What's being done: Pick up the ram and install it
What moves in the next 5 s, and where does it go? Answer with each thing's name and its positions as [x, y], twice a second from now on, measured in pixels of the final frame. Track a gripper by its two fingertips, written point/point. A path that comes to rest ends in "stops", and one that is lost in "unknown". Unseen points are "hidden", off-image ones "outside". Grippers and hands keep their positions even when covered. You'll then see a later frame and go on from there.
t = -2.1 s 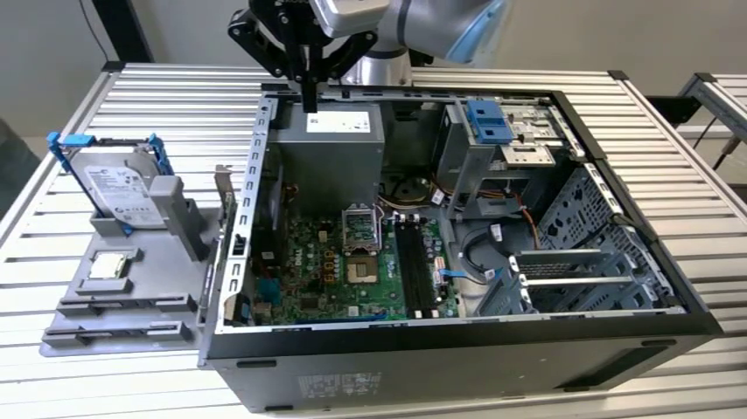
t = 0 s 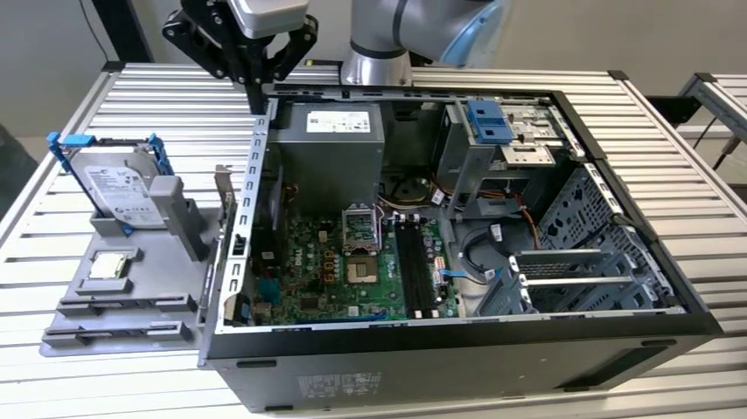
gripper: [260, 108]/[260, 108] [247, 108]/[247, 108] [231, 109]/[231, 109] [213, 110]/[213, 110] [195, 110]/[195, 110] [175, 111]/[175, 111] [155, 111]/[155, 111] [135, 111]/[135, 111] [114, 112]/[114, 112] [92, 113]/[92, 113] [72, 113]/[72, 113]

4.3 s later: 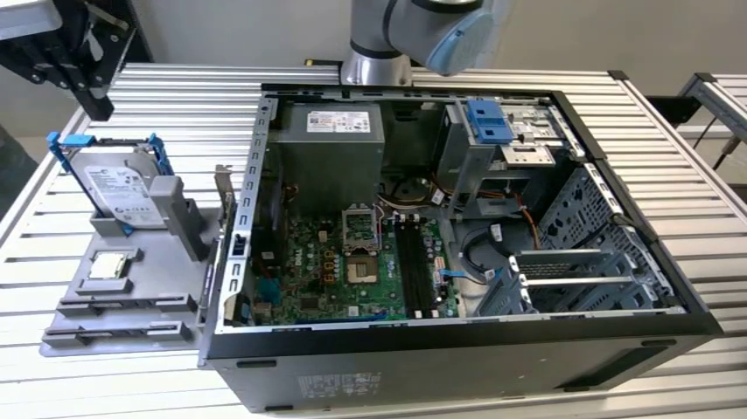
gripper: [100, 112]/[100, 112] [79, 113]/[79, 113] [67, 114]/[67, 114] [66, 115]/[66, 115] [68, 119]/[68, 119] [63, 127]/[63, 127] [56, 137]/[56, 137] [47, 151]/[47, 151] [37, 168]/[37, 168] [25, 186]/[25, 186] [14, 204]/[14, 204]

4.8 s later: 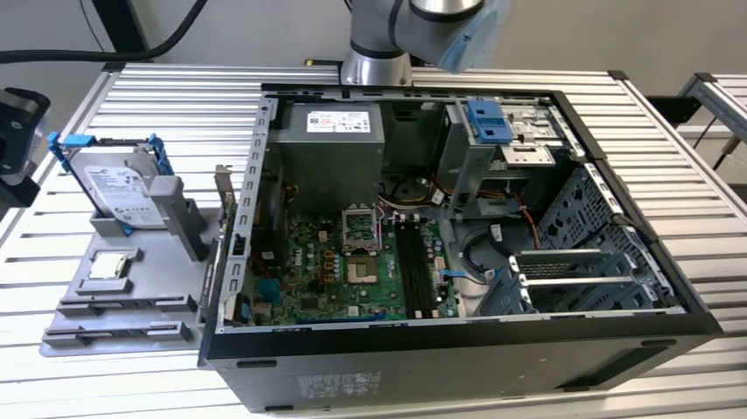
gripper: [18, 198]/[18, 198] [12, 205]/[12, 205] [11, 205]/[11, 205] [10, 205]/[10, 205] [10, 204]/[10, 204] [9, 204]/[9, 204] stops

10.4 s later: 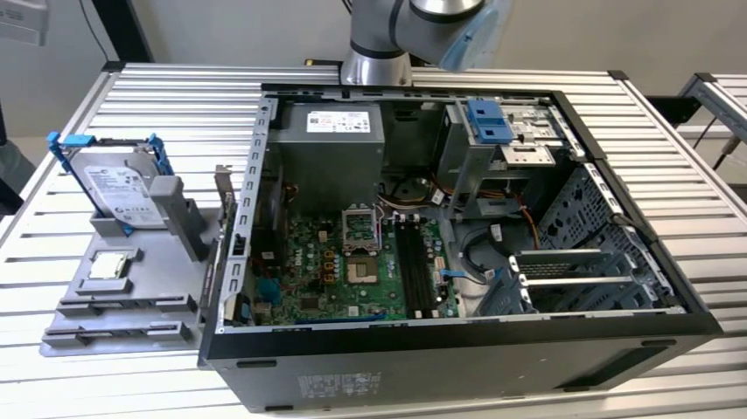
gripper: outside outside outside [13, 155]/outside [13, 155]/outside [13, 155]/outside [17, 157]/outside [25, 165]/outside [32, 173]/outside [38, 182]/outside [43, 190]/outside

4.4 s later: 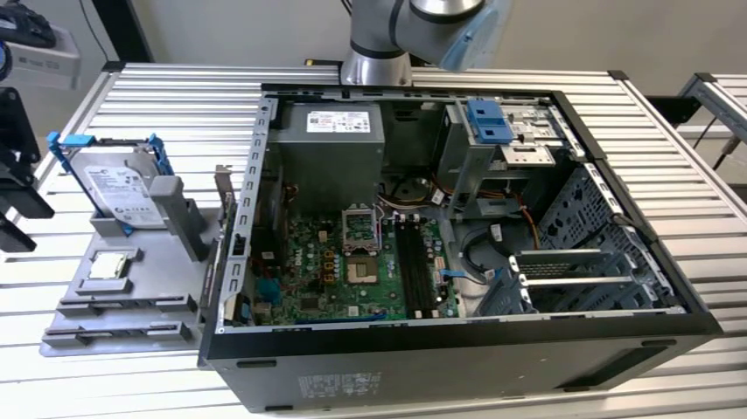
gripper: [37, 180]/outside [42, 189]/outside [48, 196]/outside [53, 204]/[6, 291] [59, 210]/[14, 297] [64, 216]/[21, 302] [69, 222]/[28, 307] [71, 231]/[31, 316] [74, 238]/[36, 323] [79, 245]/[42, 330] [82, 252]/[47, 336]

